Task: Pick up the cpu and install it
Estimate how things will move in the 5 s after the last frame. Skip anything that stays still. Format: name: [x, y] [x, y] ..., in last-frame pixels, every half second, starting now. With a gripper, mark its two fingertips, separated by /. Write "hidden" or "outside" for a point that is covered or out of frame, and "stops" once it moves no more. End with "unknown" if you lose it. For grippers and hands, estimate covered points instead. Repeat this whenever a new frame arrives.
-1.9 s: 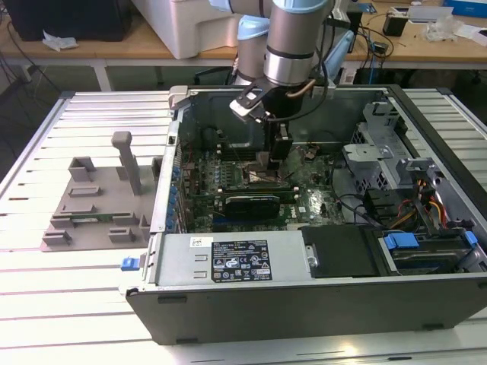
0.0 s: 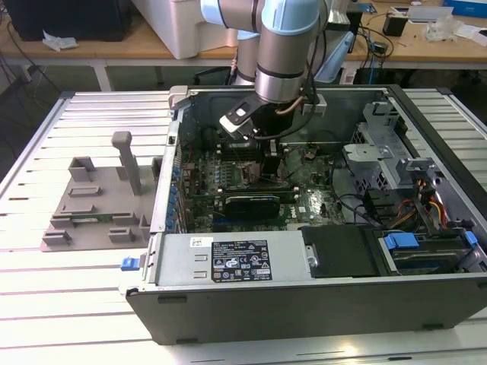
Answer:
gripper: [263, 180]/[261, 166] [263, 181]/[261, 167] [263, 181]/[261, 167] [264, 182]/[261, 166] [262, 182]/[260, 165] [263, 179]/[260, 163] [262, 171]/[260, 159] [261, 169]/[261, 168] [261, 170]/[261, 170] [260, 172]/[260, 172] [265, 172]/[265, 172]

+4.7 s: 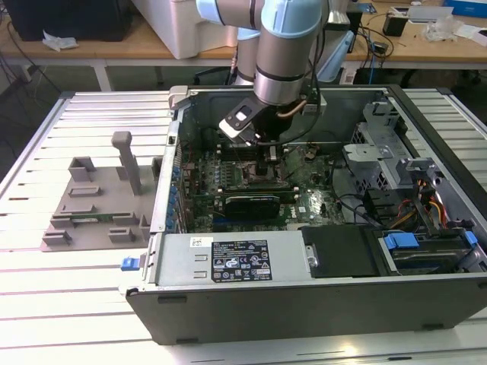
gripper: [260, 172]/[260, 172] [267, 171]/[267, 171] [268, 160]/[268, 160] [269, 147]/[269, 147] [270, 141]/[270, 141] [270, 141]/[270, 141] [288, 141]/[288, 140] [306, 141]/[306, 141] [317, 145]/[317, 145] [314, 150]/[313, 150] [308, 153]/[308, 153]

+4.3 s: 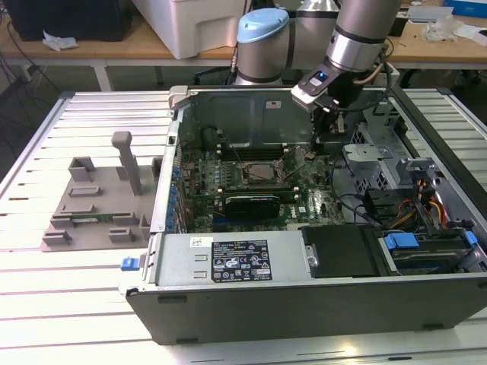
metal CPU socket cover: [291, 163] [289, 161] [285, 160] [279, 160] [262, 171] stops
gripper: [315, 148]/[315, 148] [311, 153]/[311, 153] [298, 154]/[298, 154] [287, 154]/[287, 154] [282, 154]/[282, 154] [264, 160]/[264, 160] [249, 166]/[249, 165] [247, 169]/[247, 169] [246, 171]/[246, 171] [247, 166]/[247, 166] [261, 165]/[261, 165]

